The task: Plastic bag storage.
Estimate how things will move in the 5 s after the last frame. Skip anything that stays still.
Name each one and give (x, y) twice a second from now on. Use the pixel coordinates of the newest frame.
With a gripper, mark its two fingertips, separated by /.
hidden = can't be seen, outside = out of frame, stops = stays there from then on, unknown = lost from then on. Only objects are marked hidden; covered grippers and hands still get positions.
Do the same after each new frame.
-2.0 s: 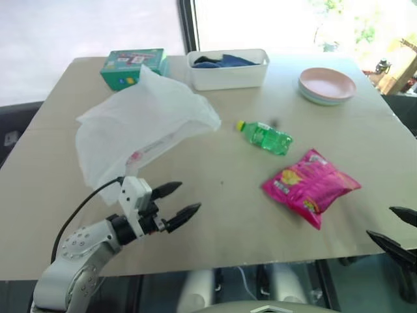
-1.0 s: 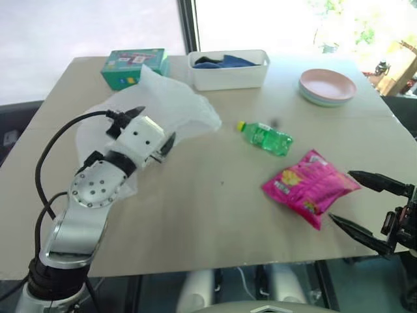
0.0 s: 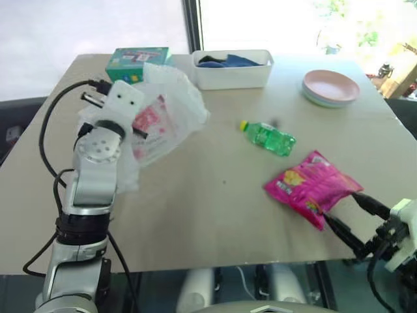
white plastic bag: (147, 121) (150, 121) (150, 122) (154, 124) (163, 130) (169, 138) (167, 142) (179, 146) (177, 145) (180, 144) (182, 145)
pink snack packet: (311, 186) (311, 186) (311, 186) (309, 181) (257, 170) (199, 171) (199, 151) (172, 159) (171, 153) (171, 153) (174, 154)
left gripper: (132, 102)/(137, 106) (139, 102)/(143, 105) (140, 100)/(145, 104) (145, 102)/(149, 105) (162, 102)/(166, 104) (176, 112)/(179, 113) (177, 136)/(179, 138) (190, 127)/(192, 130) (178, 121)/(181, 122) (180, 118)/(182, 119) (186, 118)/(189, 120)
right gripper: (349, 191)/(321, 212) (323, 194)/(316, 191) (326, 191)/(321, 189) (314, 181)/(311, 185) (267, 168)/(265, 171) (212, 164)/(210, 168) (210, 142)/(209, 145) (191, 139)/(186, 147) (229, 120)/(213, 140) (259, 124)/(249, 140) (263, 128)/(253, 147)

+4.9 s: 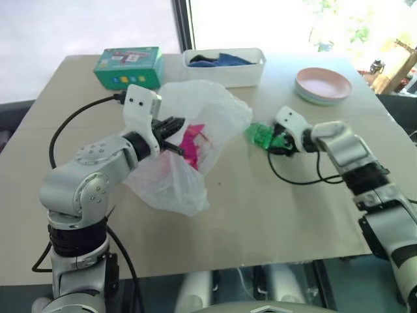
white plastic bag: (183, 145) (180, 145) (174, 144) (174, 148) (187, 149) (208, 149) (220, 149) (218, 149) (219, 148) (222, 142) (210, 114)
pink snack packet: (174, 153) (172, 158) (158, 168) (157, 169) (168, 169) (186, 169) (197, 163) (199, 161) (199, 159) (201, 149) (197, 131)
green soda bottle: (265, 136) (232, 142) (191, 133) (183, 123) (195, 120) (216, 118) (227, 119) (230, 119) (231, 120) (235, 124) (228, 124)
left gripper: (182, 118)/(185, 120) (201, 120)/(204, 122) (198, 121)/(200, 123) (195, 119)/(198, 121) (203, 120)/(206, 123) (216, 122)/(220, 127) (217, 167)/(221, 183) (213, 219)/(214, 242) (245, 206)/(247, 209) (256, 197)/(258, 199) (200, 97)/(204, 99)
right gripper: (268, 127)/(259, 145) (243, 135)/(232, 158) (196, 121)/(188, 140) (230, 107)/(213, 131) (259, 107)/(244, 123) (280, 116)/(273, 125) (291, 127)/(288, 131) (288, 130)/(285, 133) (288, 127)/(285, 130) (287, 124)/(285, 128) (288, 77)/(285, 81)

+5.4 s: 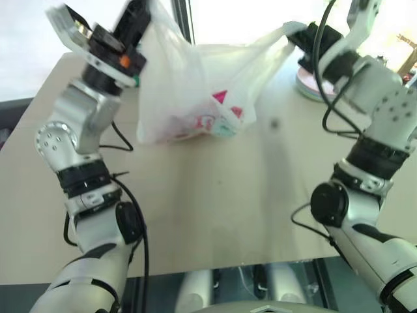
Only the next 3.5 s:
white plastic bag: (198, 88) (240, 82) (264, 94) (270, 97) (262, 82) (243, 61) (217, 90) (214, 134)
pink snack packet: (194, 115) (229, 97) (252, 100) (259, 104) (251, 97) (234, 85) (216, 99) (204, 128)
green soda bottle: (220, 122) (235, 113) (256, 118) (265, 124) (257, 122) (240, 118) (227, 128) (220, 145)
left gripper: (143, 0)/(149, 0) outside (205, 132)/(208, 134) (234, 119)/(243, 125) (217, 63)/(226, 69) (157, 0)/(163, 0) (156, 83)/(160, 86) (171, 155)/(174, 159)
right gripper: (289, 30)/(286, 34) outside (304, 53)/(302, 57) (306, 52)/(303, 56) (308, 29)/(305, 32) (310, 0)/(307, 0) (290, 87)/(288, 90) (279, 146)/(275, 150)

